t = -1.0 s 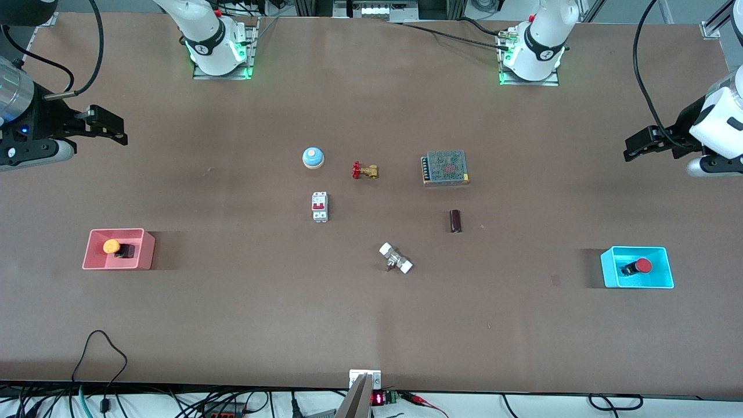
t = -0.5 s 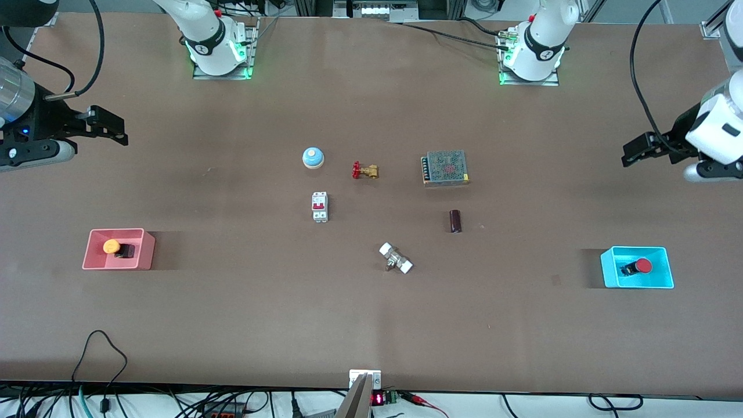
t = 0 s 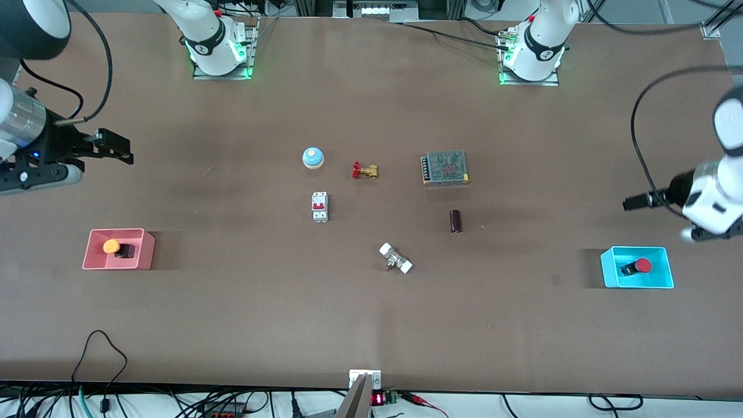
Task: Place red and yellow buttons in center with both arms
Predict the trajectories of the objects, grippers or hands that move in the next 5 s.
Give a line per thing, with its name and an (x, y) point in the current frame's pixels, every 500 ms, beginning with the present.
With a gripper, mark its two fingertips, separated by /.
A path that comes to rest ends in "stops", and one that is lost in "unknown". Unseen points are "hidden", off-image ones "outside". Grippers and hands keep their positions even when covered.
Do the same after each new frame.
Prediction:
yellow push button: (118, 248) (118, 248) (118, 248) (118, 248) (118, 248) (118, 248) (118, 248) (115, 246) (108, 241) (123, 234) (172, 224)
red push button: (636, 267) (636, 267) (636, 267) (636, 267) (636, 267) (636, 267) (641, 269) (635, 259) (611, 233) (588, 217) (567, 217)
robot's left gripper: (625, 205)/(661, 199) (639, 252)/(670, 246) (626, 266)/(656, 262) (627, 268)/(658, 268) (625, 267)/(655, 267) (626, 267)/(647, 268) (629, 268)/(643, 268) (649, 266)/(665, 267) (632, 226)/(647, 227) (567, 215)/(581, 216) (553, 219)/(566, 219)
robot's right gripper: (84, 168)/(129, 160) (94, 205)/(134, 195) (88, 240)/(125, 229) (96, 258)/(131, 245) (97, 261)/(131, 249) (101, 259)/(134, 247) (107, 256)/(136, 246) (116, 254)/(131, 249) (114, 255)/(127, 250) (98, 228)/(112, 223) (174, 219)/(188, 215)

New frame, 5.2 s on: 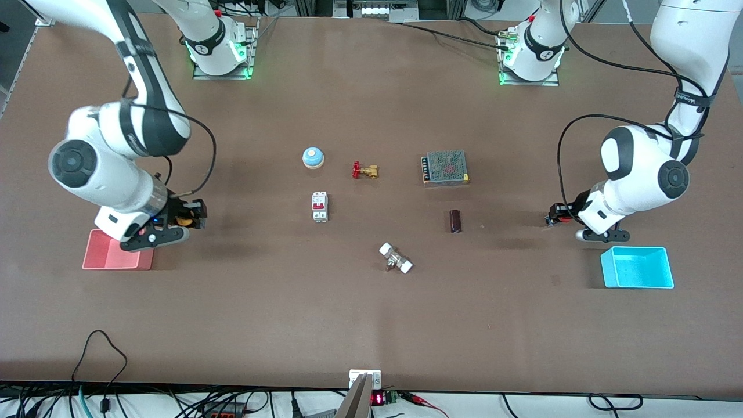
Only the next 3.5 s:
yellow push button: (190, 221) (216, 220) (242, 218) (247, 221) stops
red push button: (560, 217) (552, 214) (545, 212) stops
robot's left gripper: (550, 217)/(563, 217) (538, 211)/(550, 213) (543, 214)/(572, 219) (583, 222)/(618, 224) (623, 213)/(664, 214) (645, 196)/(687, 192) (648, 186)/(691, 184) (646, 175)/(690, 173)
robot's right gripper: (186, 225)/(199, 222) (206, 231)/(218, 228) (238, 226)/(249, 222) (251, 226)/(262, 222) (249, 227)/(266, 221) (237, 234)/(268, 224) (190, 231)/(227, 221) (58, 162)/(105, 160)

